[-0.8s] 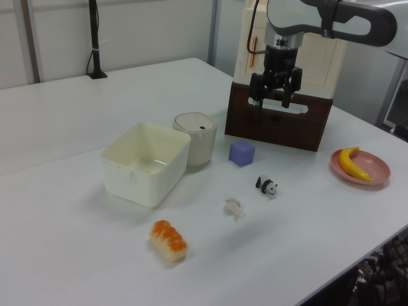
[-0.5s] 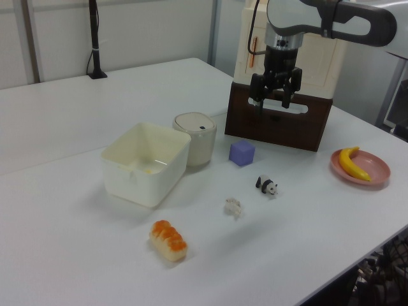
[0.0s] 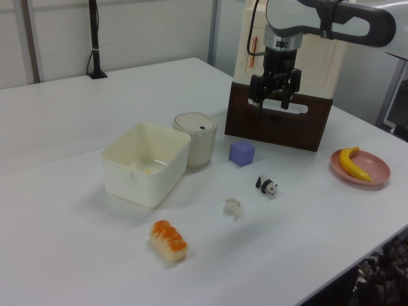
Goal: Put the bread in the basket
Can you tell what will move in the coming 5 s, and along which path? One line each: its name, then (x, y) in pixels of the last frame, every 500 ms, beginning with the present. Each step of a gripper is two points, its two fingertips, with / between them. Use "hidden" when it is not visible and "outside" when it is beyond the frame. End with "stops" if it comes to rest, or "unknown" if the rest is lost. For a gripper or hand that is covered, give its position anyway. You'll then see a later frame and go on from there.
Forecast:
toy bread loaf: (168, 240) (168, 240) (168, 240) (168, 240) (168, 240) (168, 241) (165, 221) (181, 164) (185, 139) (184, 146) (208, 172)
crumpled white paper: (233, 208) (233, 208) (233, 208) (233, 208) (233, 208) (233, 208) (233, 208) (233, 208) (233, 208) (233, 208) (253, 217)
gripper: (283, 109)/(259, 115) (271, 121)/(250, 128) (261, 135)/(241, 143) (228, 182)/(209, 193) (183, 222)/(158, 233) (178, 234)/(155, 246) (171, 236)/(164, 240) (183, 156)/(178, 157) (189, 139)/(185, 138) (190, 145)/(171, 136) (198, 139)/(169, 128)

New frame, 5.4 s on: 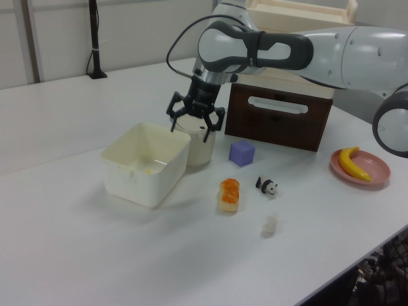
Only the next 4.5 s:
toy bread loaf: (229, 195) (229, 195) (229, 195) (229, 195) (227, 185) (207, 141) (186, 131) (175, 147) (171, 169) (171, 173)
crumpled white paper: (270, 224) (282, 232) stops
gripper: (203, 141)/(173, 131) (223, 148)/(193, 144) (236, 172)/(208, 174) (241, 192)/(215, 195) (234, 192)/(222, 194) (210, 144)/(204, 143) (188, 131)/(184, 129) (177, 156)/(164, 149) (191, 145)/(163, 133) (230, 144)/(201, 146)

